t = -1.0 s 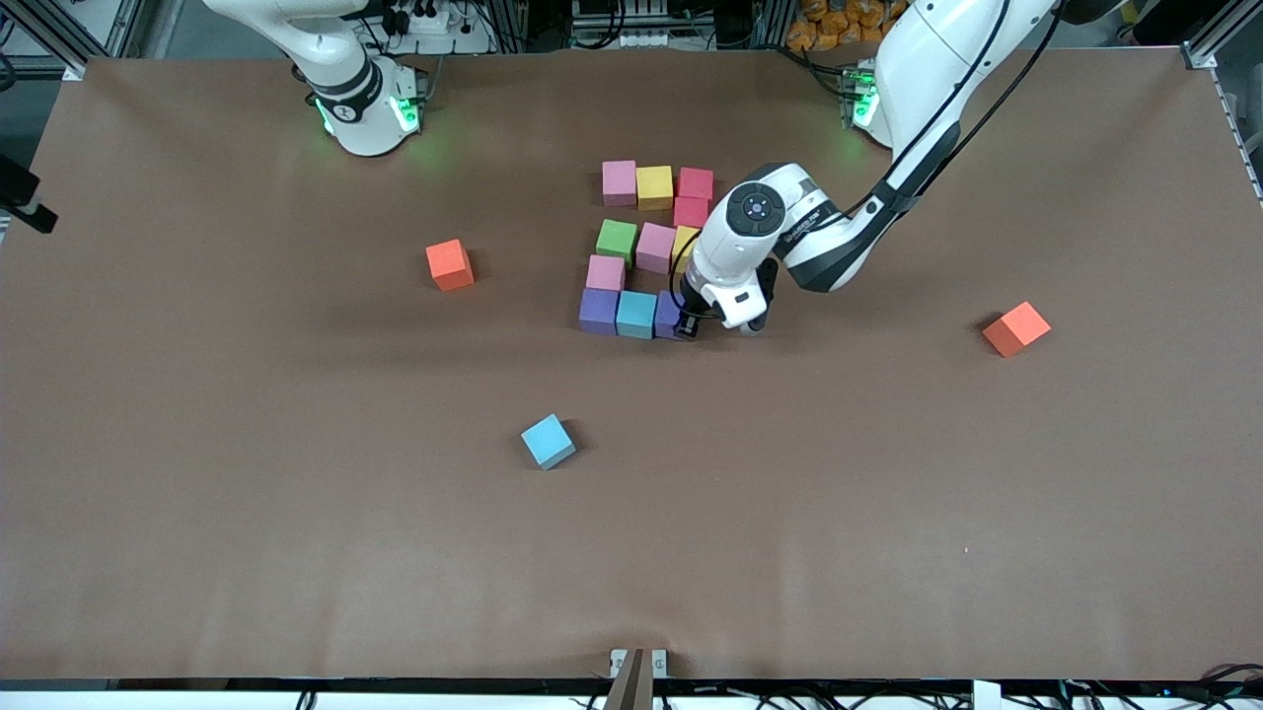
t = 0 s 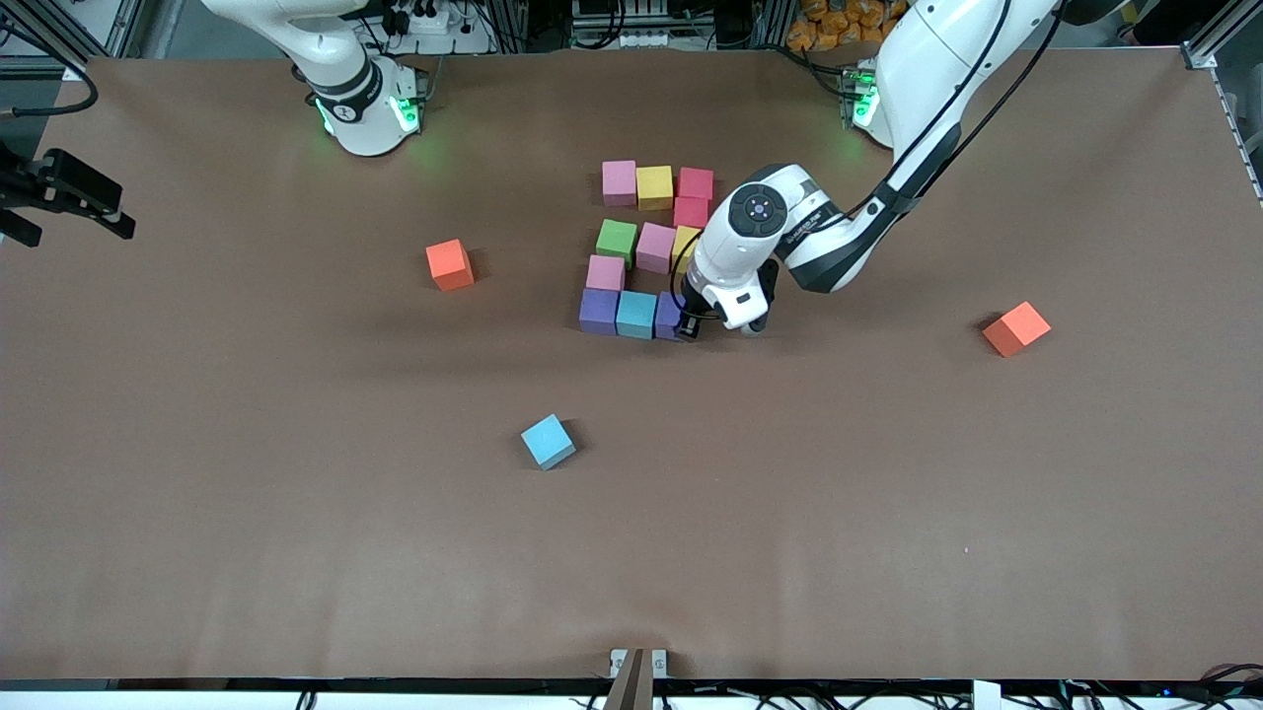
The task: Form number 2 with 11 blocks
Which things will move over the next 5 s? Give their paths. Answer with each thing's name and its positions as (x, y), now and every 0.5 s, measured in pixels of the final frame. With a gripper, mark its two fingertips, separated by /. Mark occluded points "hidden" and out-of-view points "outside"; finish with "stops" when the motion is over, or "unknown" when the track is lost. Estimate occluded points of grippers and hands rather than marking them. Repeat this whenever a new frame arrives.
robot's left gripper: (679, 332)/(686, 307) (679, 334)/(686, 308) (678, 335)/(685, 309) (678, 339)/(685, 308) (677, 344)/(688, 299) (688, 341)/(700, 295) (764, 374)/(772, 321) (859, 411)/(872, 351) (942, 390)/(976, 334) (1067, 312)/(1133, 276) (1134, 239)/(1222, 225)
robot's right gripper: (44, 239)/(130, 232) (38, 237)/(124, 231) (19, 235)/(105, 232) (15, 234)/(102, 232) (9, 230)/(96, 228) (10, 227)/(97, 225) (11, 224)/(98, 222) (9, 223)/(96, 221) (10, 221)/(96, 219) outside/(81, 217) outside/(79, 217)

